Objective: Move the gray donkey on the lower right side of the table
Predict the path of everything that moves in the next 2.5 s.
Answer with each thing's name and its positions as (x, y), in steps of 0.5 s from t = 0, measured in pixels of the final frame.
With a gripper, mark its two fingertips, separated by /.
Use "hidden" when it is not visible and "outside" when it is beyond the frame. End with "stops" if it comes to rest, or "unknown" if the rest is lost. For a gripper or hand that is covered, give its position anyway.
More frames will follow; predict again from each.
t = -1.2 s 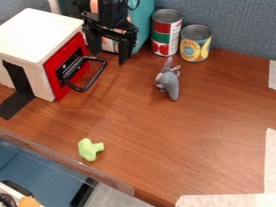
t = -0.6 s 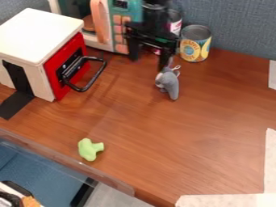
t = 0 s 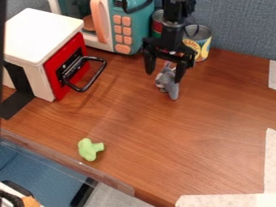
gray plush donkey: (169, 80) (163, 79) (161, 74) (161, 101) (162, 133) (161, 156)
black robot gripper: (149, 74)/(176, 83) (150, 87)/(170, 91) (149, 85)/(163, 89) (147, 112)/(160, 119) (142, 137)/(163, 148) (137, 152)/(166, 166)

